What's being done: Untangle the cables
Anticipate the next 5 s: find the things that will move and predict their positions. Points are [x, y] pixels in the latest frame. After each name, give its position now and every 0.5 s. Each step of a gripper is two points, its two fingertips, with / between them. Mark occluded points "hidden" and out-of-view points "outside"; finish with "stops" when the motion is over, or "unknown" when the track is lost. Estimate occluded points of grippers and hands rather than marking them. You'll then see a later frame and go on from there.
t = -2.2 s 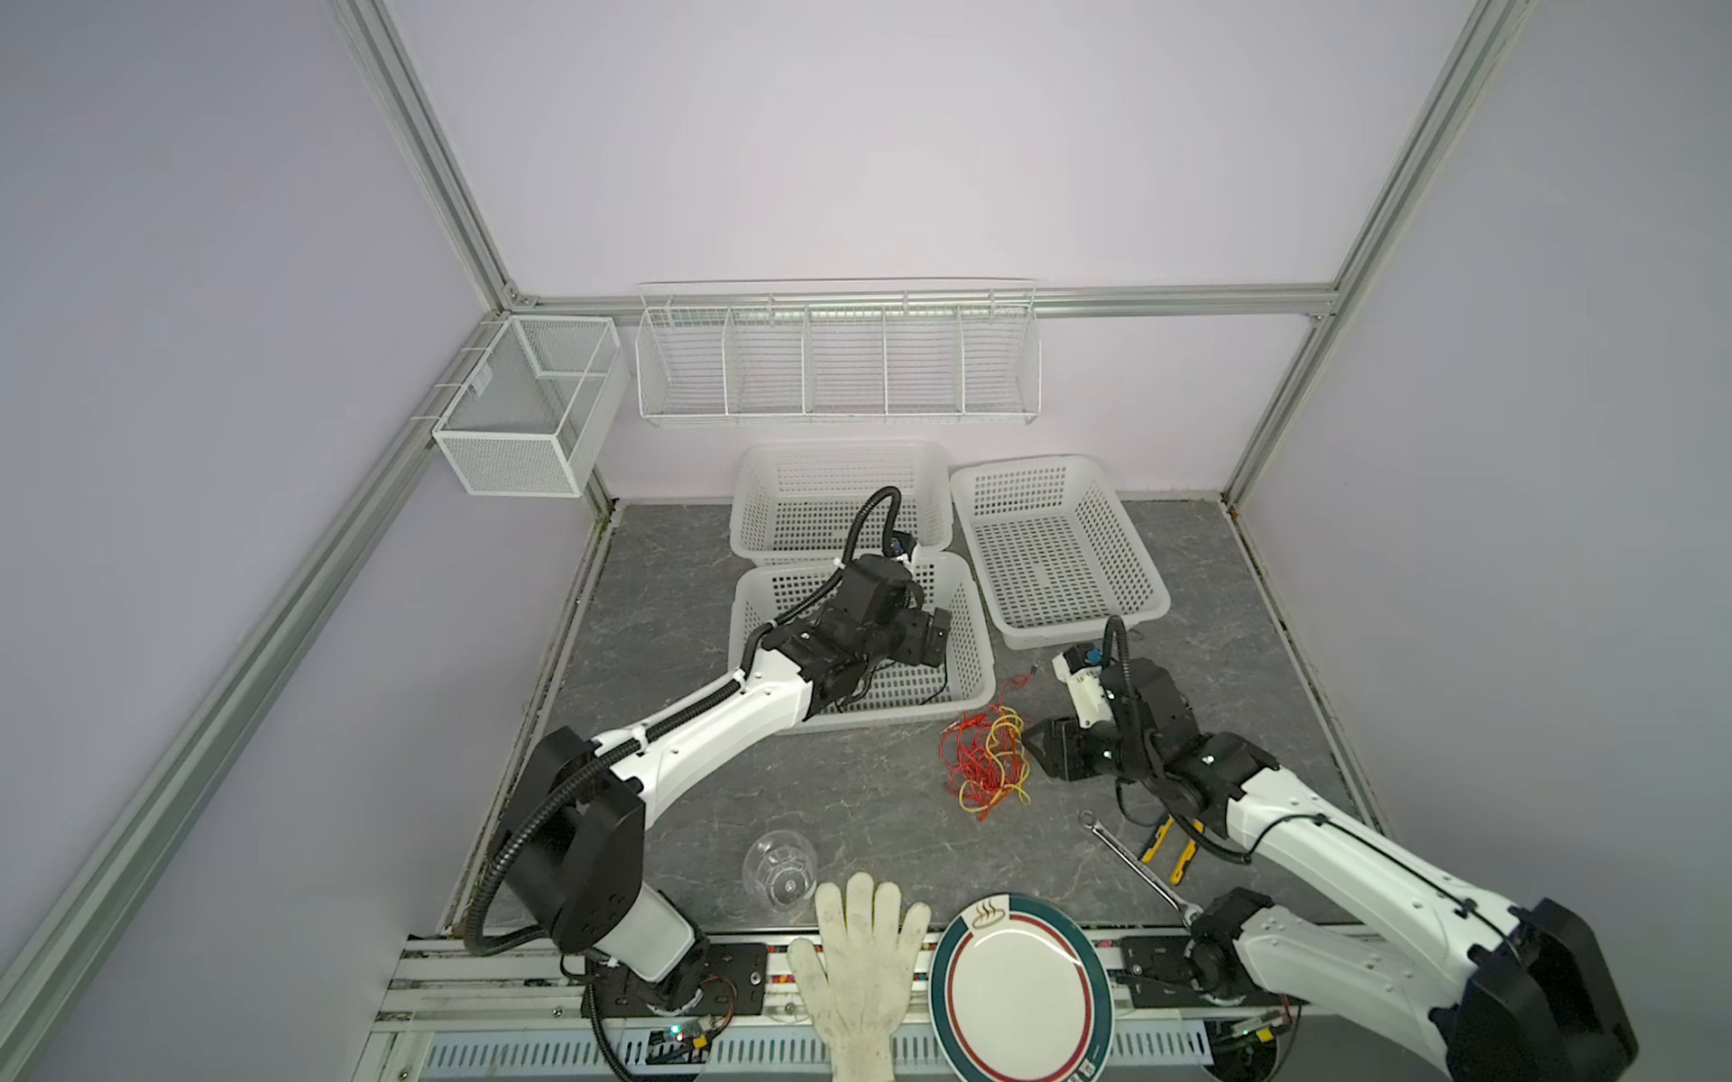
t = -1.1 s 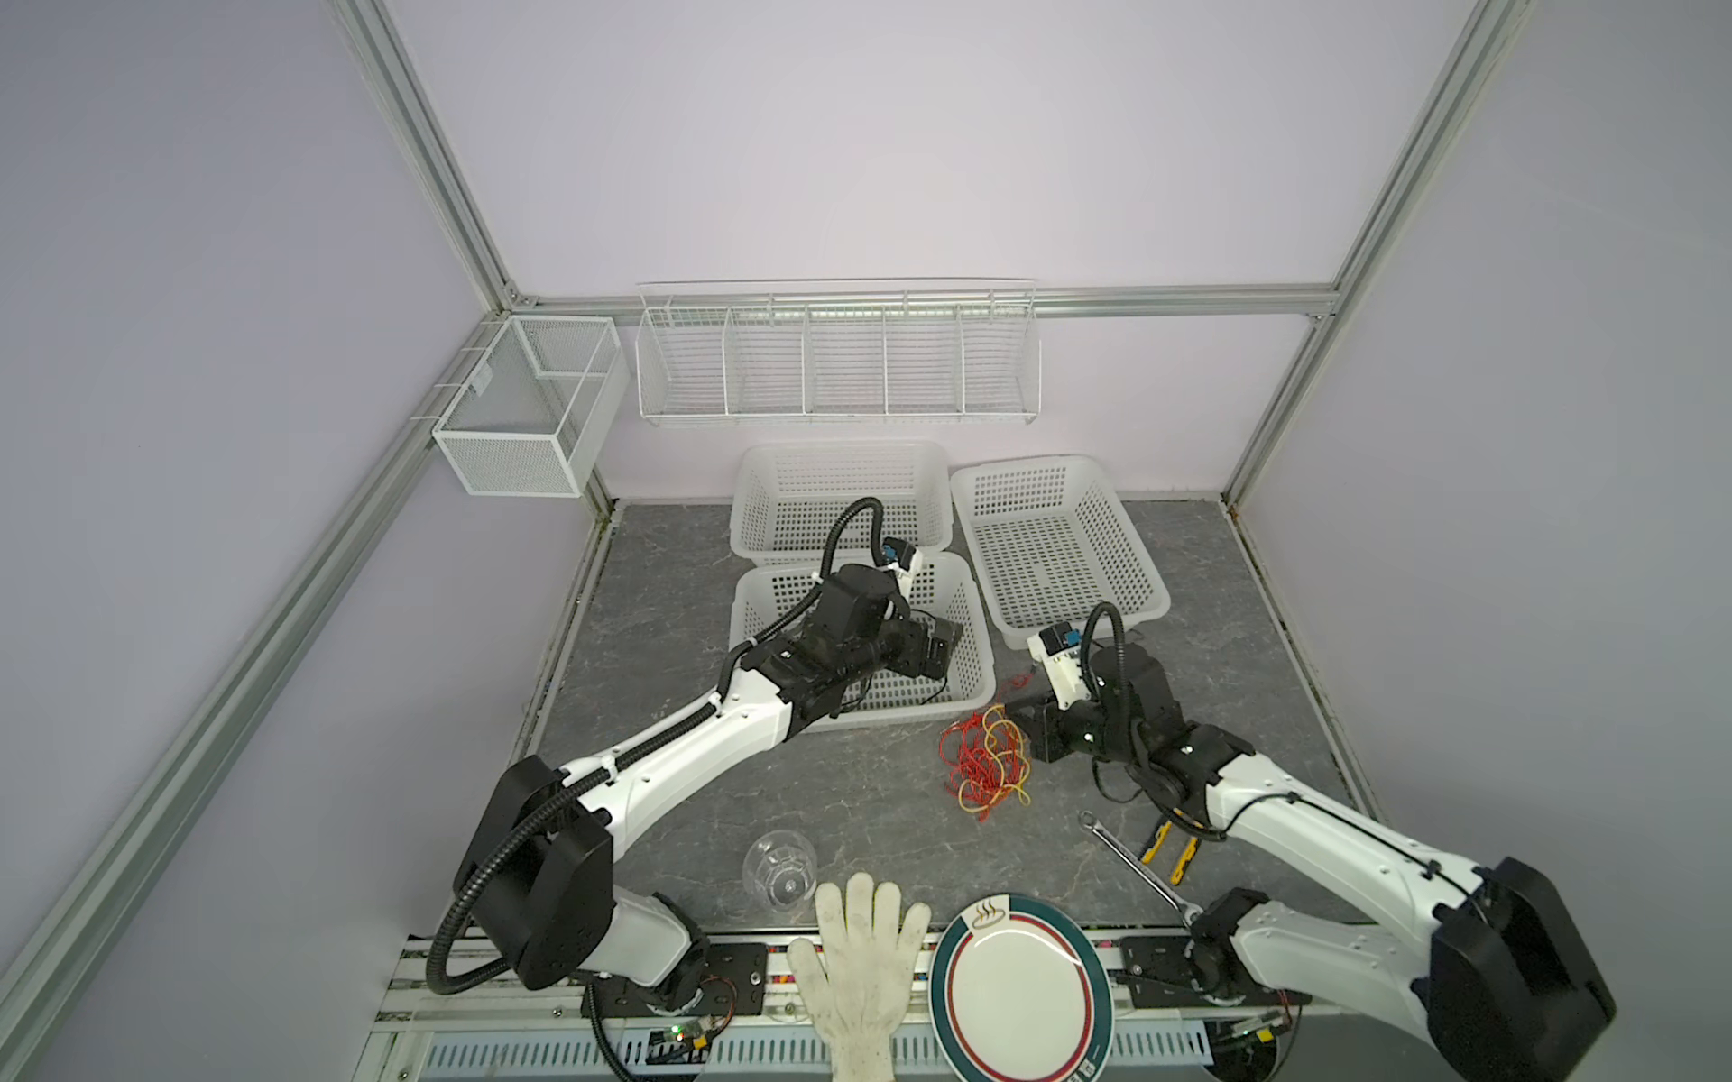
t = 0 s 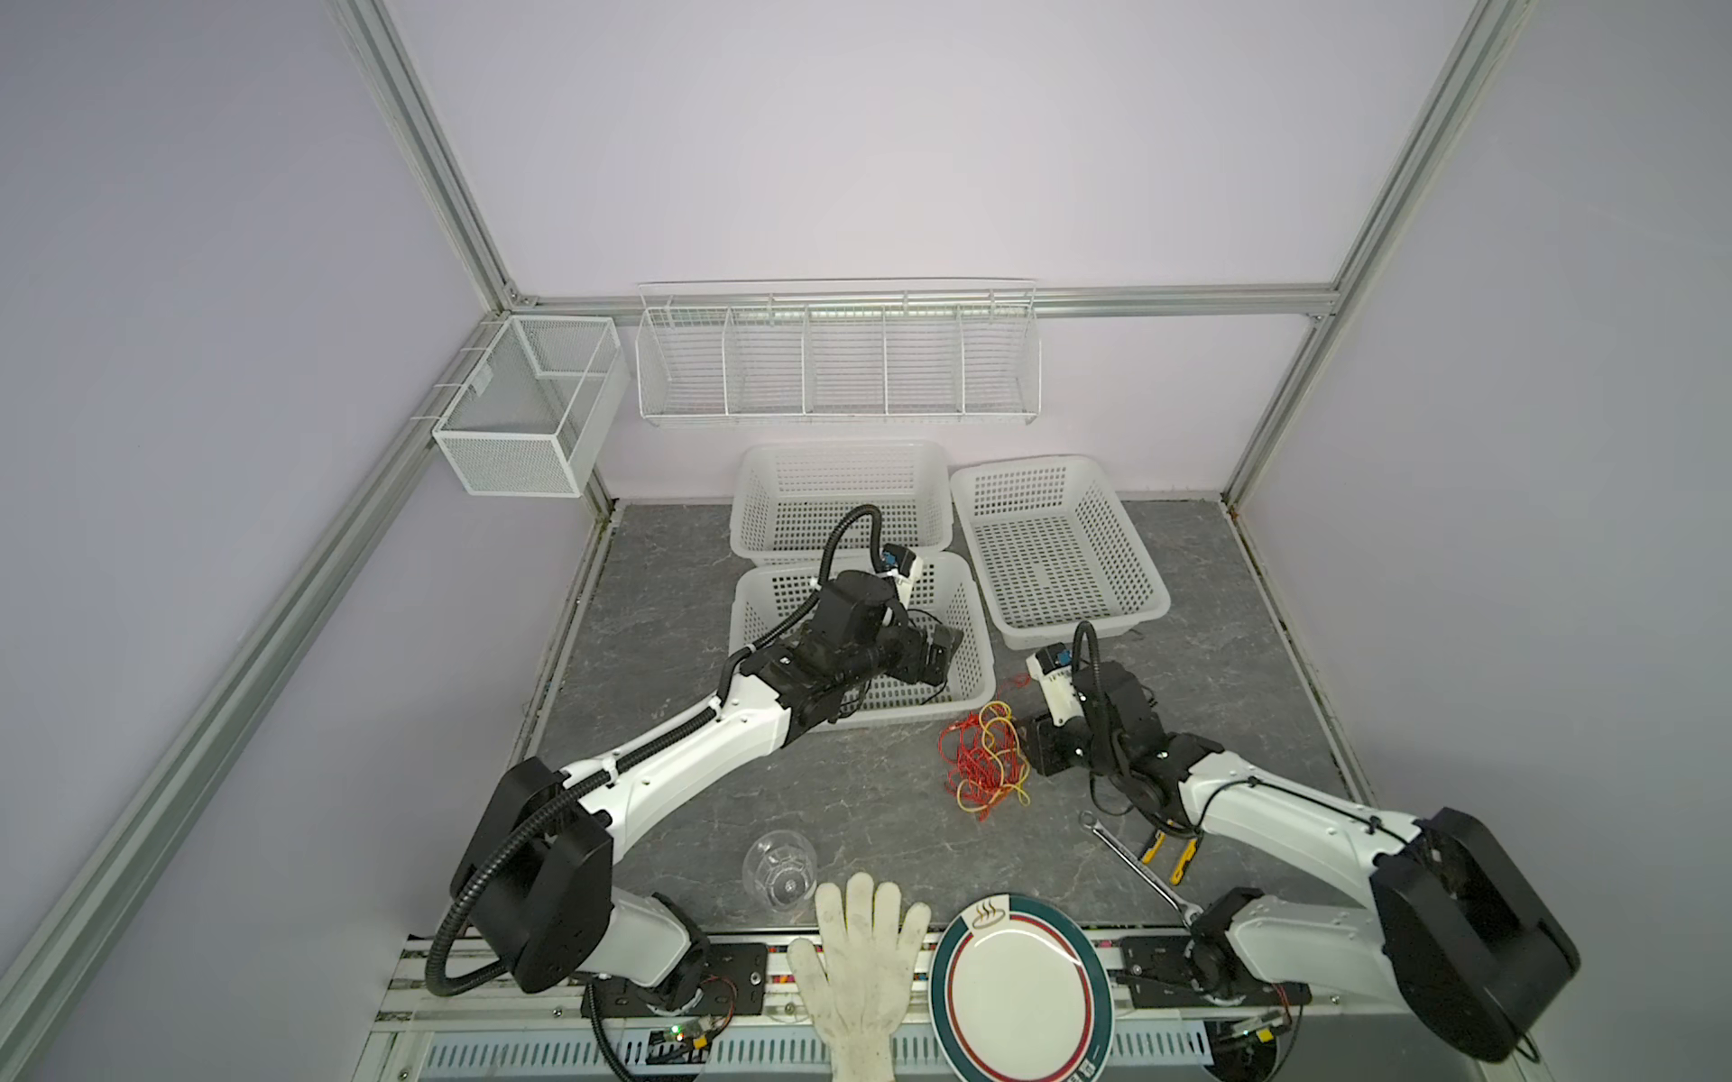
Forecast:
yellow cable: [1001, 755] [991, 730] [1019, 713] [1040, 706] [1043, 704] [1044, 705] [1035, 705] [999, 687] [918, 671] [739, 584] [762, 559]
yellow cable: [996, 757] [988, 736] [1015, 720] [1037, 714] [1042, 714] [1047, 716] [1051, 715] [1042, 695] [1036, 687] [1047, 687] [1053, 685]
red cable: [980, 747] [985, 730] [1004, 719] [1026, 715] [1029, 718] [1030, 721] [1026, 723] [1015, 711] stops
red cable with clips: [982, 768] [985, 744] [1008, 728] [1032, 723] [1035, 726] [1035, 737] [1032, 754] [1036, 752] stops
red cable: [980, 763] [985, 738] [1006, 725] [1029, 723] [1032, 726] [1032, 731] [1027, 736] [1018, 722] stops
left gripper: [964, 636]/[953, 668] [964, 644]/[950, 676] [987, 671]/[973, 701] [1019, 705]/[1003, 734] [1040, 697]/[1026, 723] [1052, 689]/[1041, 708] [1038, 679]/[1033, 687] [980, 665]/[977, 674] [901, 649]/[899, 657] [753, 601]/[750, 611] [774, 562]/[775, 573]
right gripper: [1018, 728]/[1023, 738] [1020, 714]/[1026, 722] [1043, 701]/[1049, 709] [1059, 695]/[1064, 704] [1062, 697]/[1067, 705] [1063, 707]/[1068, 716] [1060, 720]/[1065, 730] [1055, 692]/[1061, 701] [1047, 682]/[1053, 690] [1050, 684]/[1055, 692] [1058, 696]/[1063, 704]

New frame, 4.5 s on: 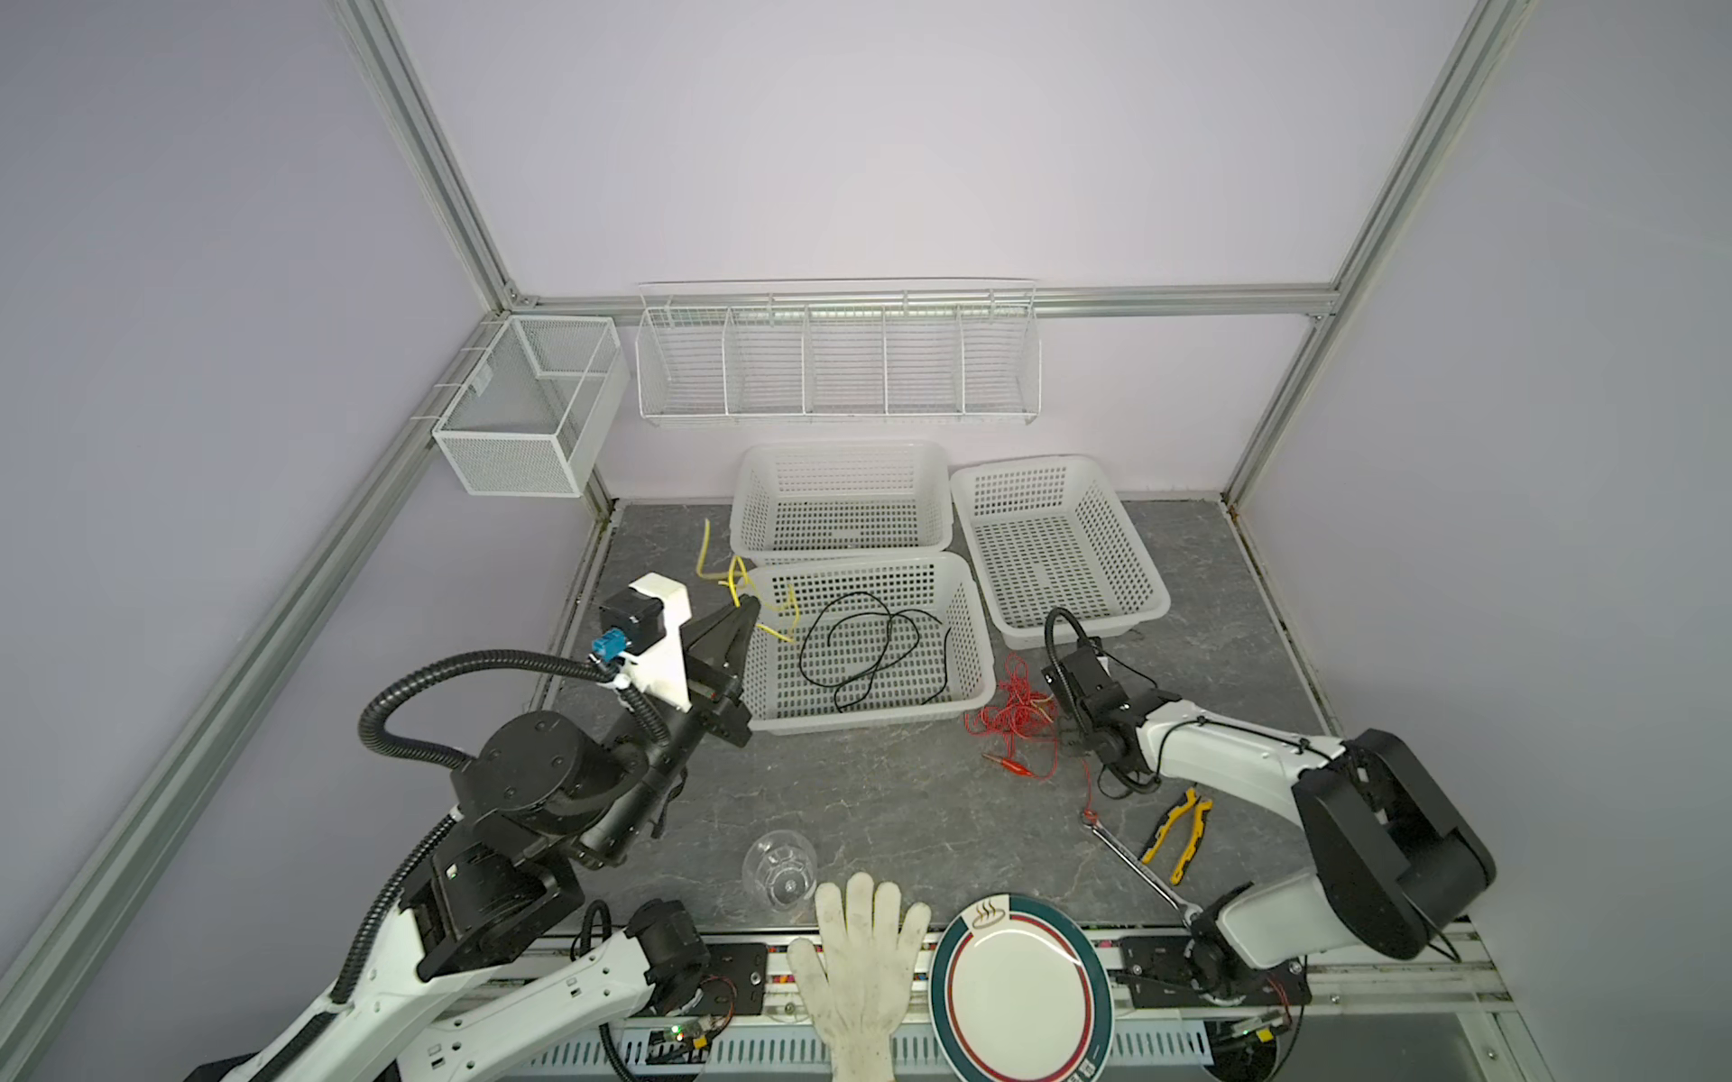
yellow cable: [739, 584] [762, 559] [817, 543] [854, 531] [867, 519] stops
yellow cable: [1047, 687] [1053, 685] [1060, 679] [1063, 676] [1061, 676] [1061, 675] [1065, 675] stops
left gripper: [752, 601]/[750, 611] [774, 562]/[775, 573] [819, 524]/[822, 535] [856, 504]/[858, 514] [875, 496]/[875, 506] [882, 507]/[882, 519] [898, 519]/[893, 546] [922, 547]/[912, 575] [950, 582]/[936, 612] [992, 602]/[975, 633] [1064, 633]/[1045, 660]
right gripper: [1050, 684]/[1055, 692] [1058, 696]/[1063, 704] [1071, 707]/[1076, 717] [1070, 709]/[1076, 721] [1058, 705]/[1065, 720] [1056, 695]/[1064, 711] [1076, 692]/[1084, 707] [1083, 694]/[1090, 707] [1083, 688]/[1088, 698] [1099, 682]/[1104, 690] [1099, 682]/[1104, 690]

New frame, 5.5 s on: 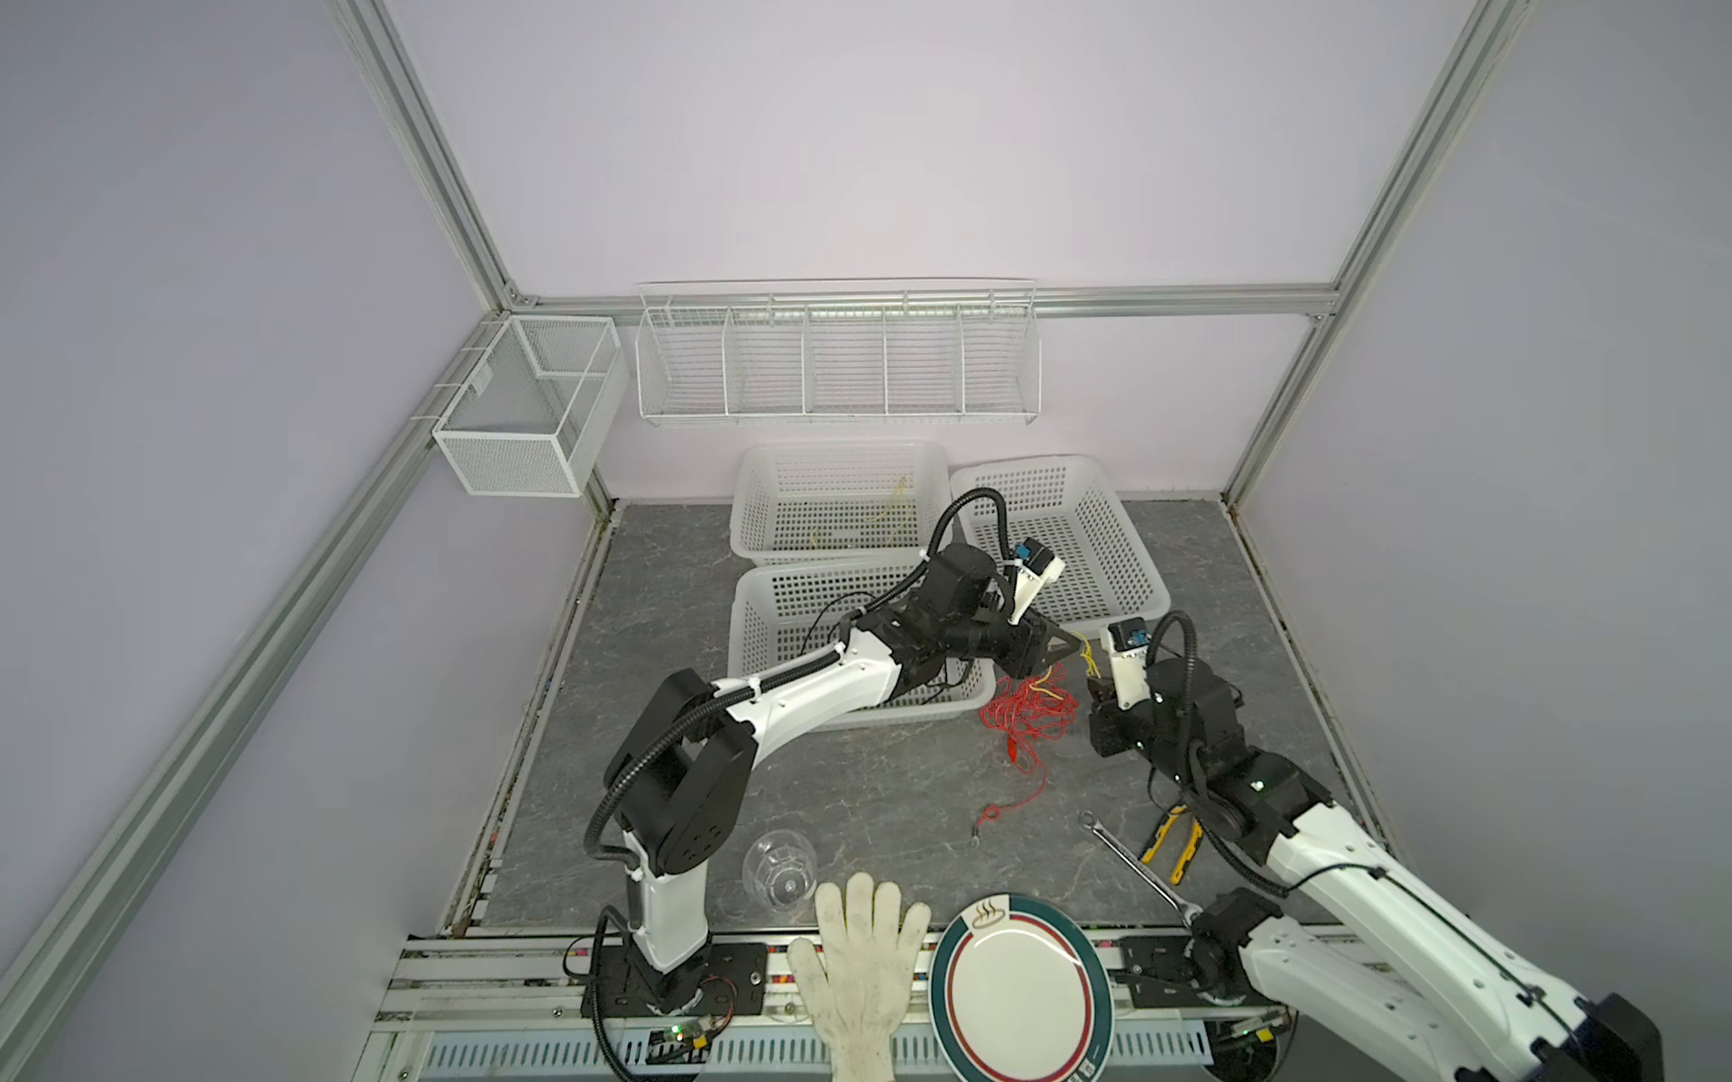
yellow cable: [1069, 668] [1066, 663] [1069, 651] [1071, 649] [1074, 647] [1081, 638] [1069, 627] [1053, 612] [1035, 603] [988, 587] [914, 560]
red cable with clips: [1023, 744] [1015, 741] [1017, 732] [1022, 730] [1040, 737] [1049, 734] [1052, 731] [1053, 733] [1054, 736] [1059, 744] [1068, 750]
red cable: [1034, 711] [1026, 706] [1026, 697] [1028, 695] [1035, 695] [1049, 687] [1055, 684] [1053, 687] [1055, 692] [1061, 697] [1069, 701]
left gripper: [1082, 638]/[1064, 660] [1077, 636]/[1066, 646] [1073, 620]/[1066, 628] [1087, 621]/[1081, 629] [1086, 629]/[1081, 637] [1087, 617]/[1082, 625] [1064, 612]/[1059, 620] [1039, 603]/[1033, 611] [1027, 601]/[1021, 609] [993, 594]/[988, 603] [923, 558]/[920, 568]
right gripper: [1091, 679]/[1096, 687] [1091, 679]/[1096, 687] [1061, 692]/[1073, 714] [1036, 693]/[1049, 717] [1046, 684]/[1055, 704] [1072, 686]/[1078, 701] [1068, 698]/[1074, 709] [1066, 707]/[1072, 718] [1075, 696]/[1082, 708] [1078, 699]/[1086, 712] [1081, 721]/[1087, 733]

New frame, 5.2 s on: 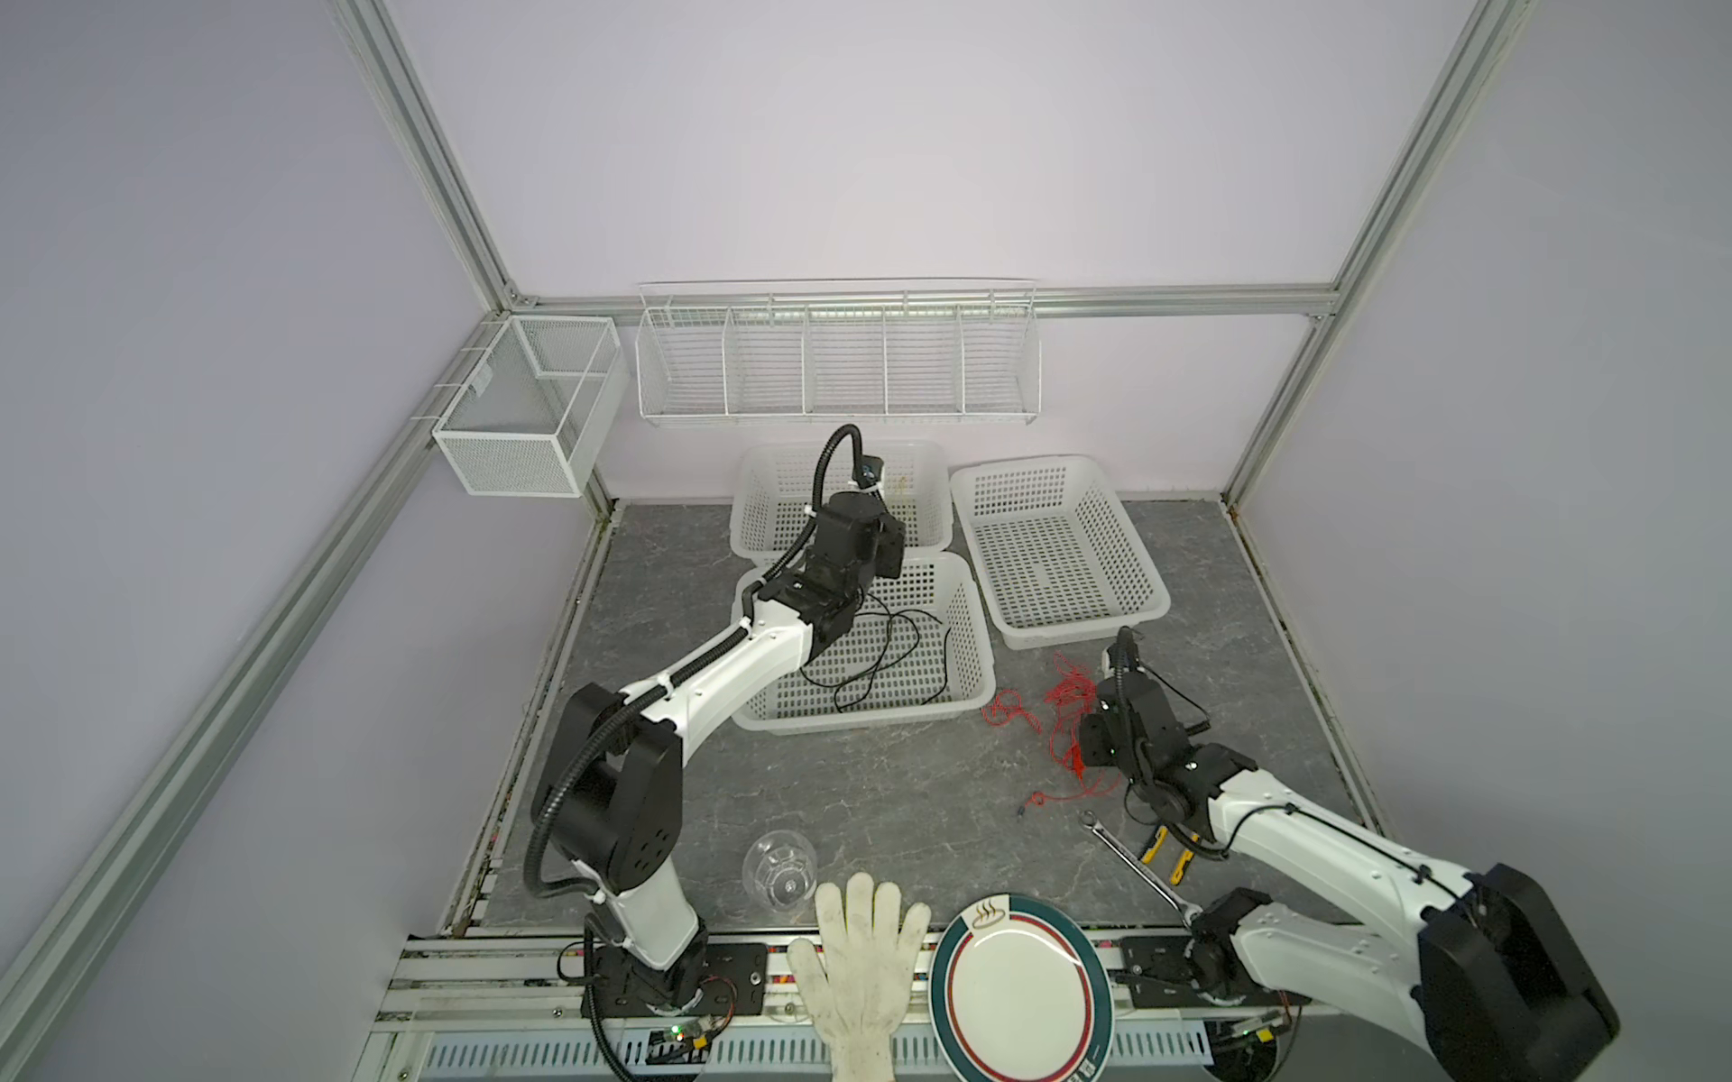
red cable: [1034, 706] [1034, 706] [1034, 706] [1033, 707] [1031, 709] [1033, 705] [1038, 693] [1040, 664] [1036, 603] [1036, 561] [1044, 549]
left gripper: [896, 544]/[893, 555] [882, 517]/[880, 528] [889, 510]/[884, 533] [918, 537]/[908, 566] [953, 573]/[936, 603] [956, 606]/[940, 636] [956, 614]/[940, 644] stops
right gripper: [1082, 730]/[1088, 741] [1080, 728]/[1086, 739] [1073, 721]/[1081, 736] [1065, 711]/[1073, 730] [1055, 701]/[1064, 722] [1025, 710]/[1034, 727] [1026, 706]/[1031, 717] [1035, 678]/[1040, 689] [1029, 621]/[1035, 632] [1030, 586]/[1036, 596] [1041, 572]/[1046, 583]

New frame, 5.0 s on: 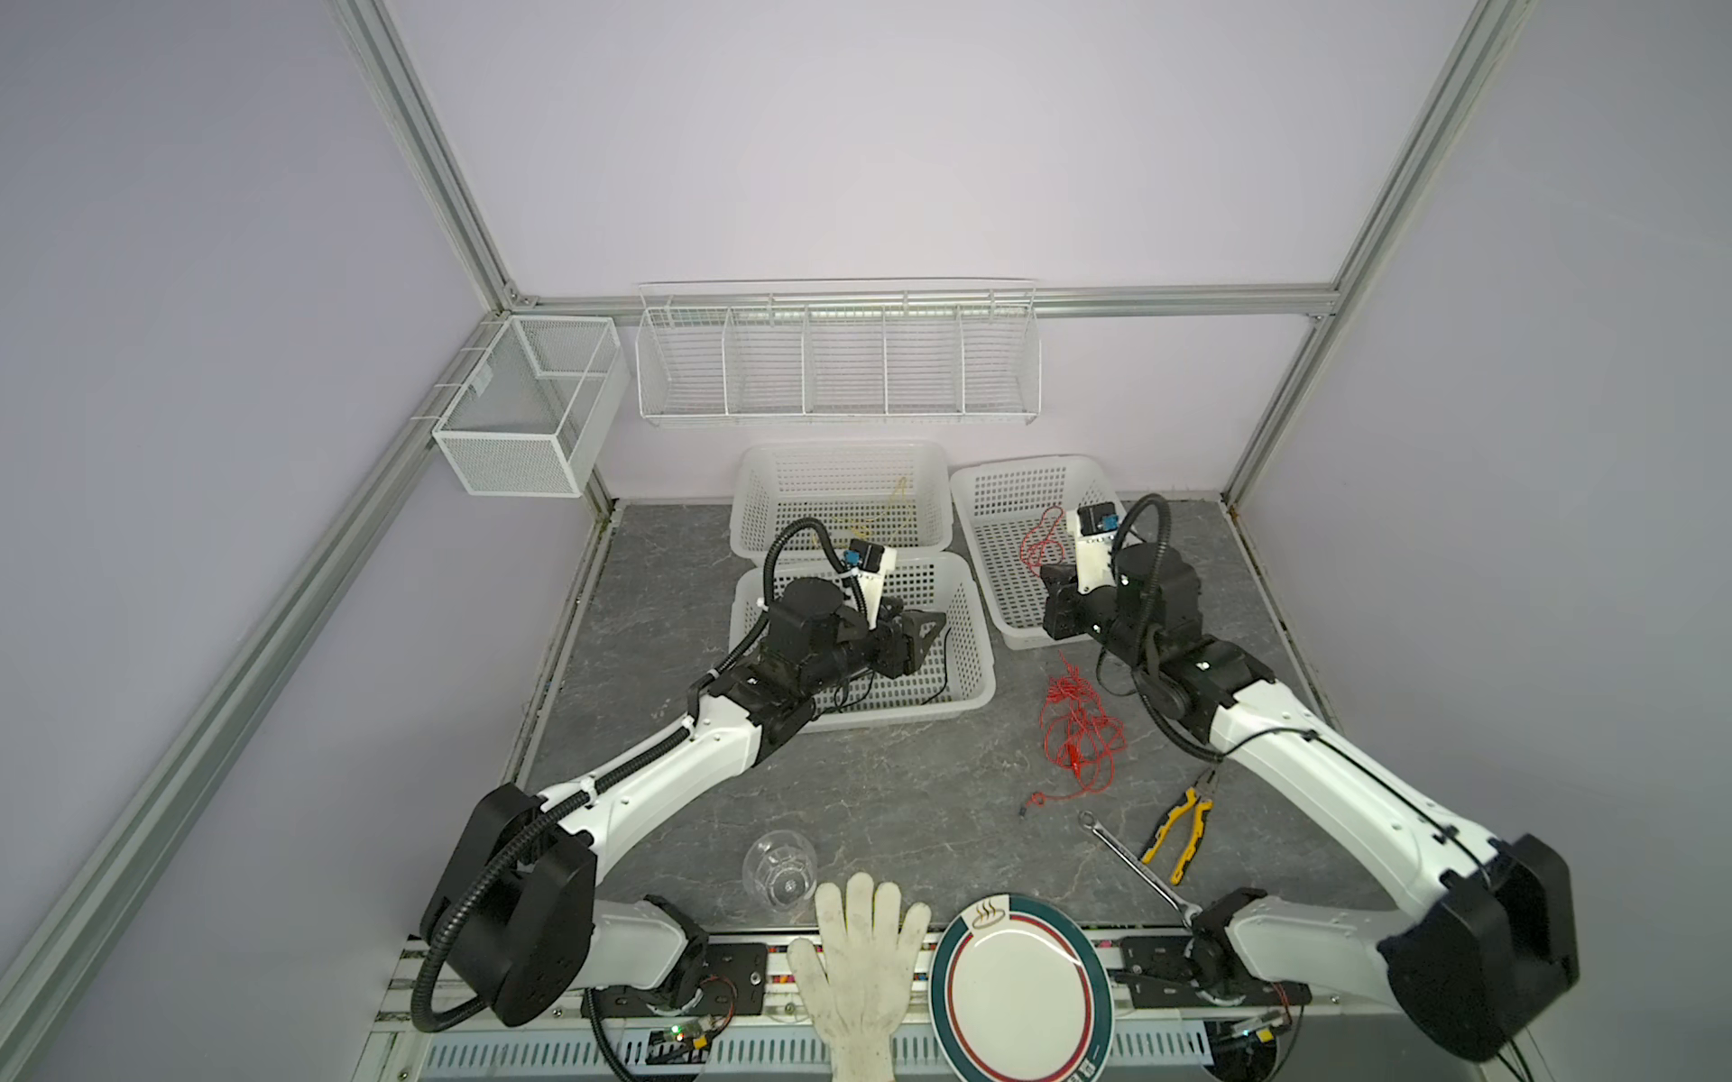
red cable: [1045, 546] [1035, 580] [1025, 590] stops
red cable with clips: [1074, 752] [1074, 752] [1074, 752] [1074, 752] [1073, 755] [1059, 749] [1045, 728] [1063, 696] [1097, 647] [1107, 643] [1111, 661]
red cable: [1080, 720] [1080, 720] [1080, 720] [1079, 720] [1075, 719] [1060, 720] [1037, 728] stops
left gripper: [947, 617]/[931, 646] [953, 634]/[937, 663] [960, 640]/[943, 670] [977, 651]/[958, 680] [991, 660]/[971, 687] [998, 663]/[979, 690] [1017, 669]/[998, 695] [1032, 670]/[1011, 695] [1037, 671]/[1018, 695] stops
right gripper: [1042, 571]/[1047, 582] [1027, 593]/[1033, 605] [1026, 604]/[1034, 623] [1064, 654]/[1073, 675] [1082, 711]/[1089, 728] [1079, 708]/[1084, 718] [1085, 666]/[1090, 674] [1109, 627]/[1115, 635] [1146, 582]/[1151, 590] [1150, 579]/[1155, 587] [1149, 597]/[1155, 606]

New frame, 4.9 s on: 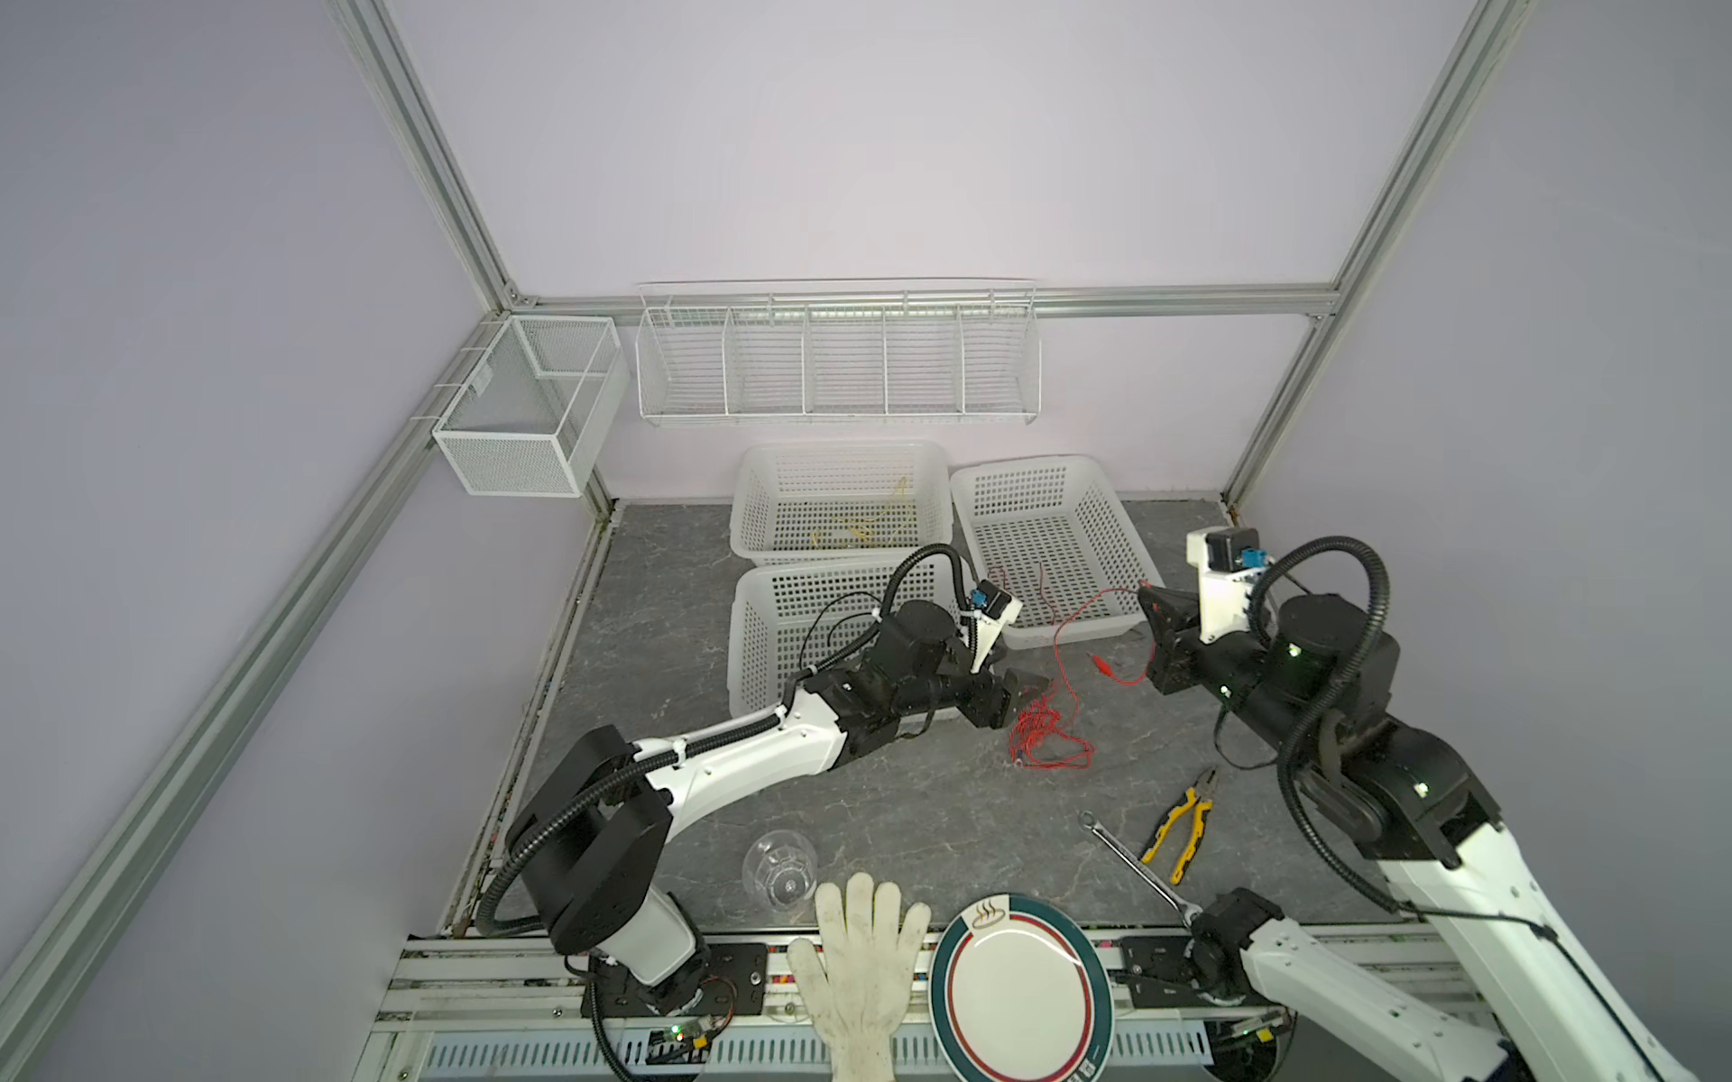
red cable with clips: [1104, 657] [1158, 684] [1166, 630] [1126, 532] [1089, 519] [1068, 564] [1070, 582] [1077, 582] stops
left gripper: [1042, 682]/[1023, 703] [1042, 684]/[1026, 703] [1039, 682]/[1023, 704] [1026, 686]/[1007, 709] [1018, 688]/[999, 713] [1012, 691]/[993, 715] [1009, 693]/[990, 718] [1007, 695]/[988, 719] [1001, 691]/[981, 720] stops
right gripper: [1139, 592]/[1145, 601] [1215, 630]/[1221, 638] [1225, 575]/[1231, 583] [1181, 473]/[1187, 481] [1116, 473]/[1122, 483] [1058, 540]/[1065, 553] [1055, 582]/[1063, 599] [1067, 609]/[1075, 629] [1046, 668]/[1055, 690] [1039, 704]/[1047, 722] [1045, 711]/[1050, 725]

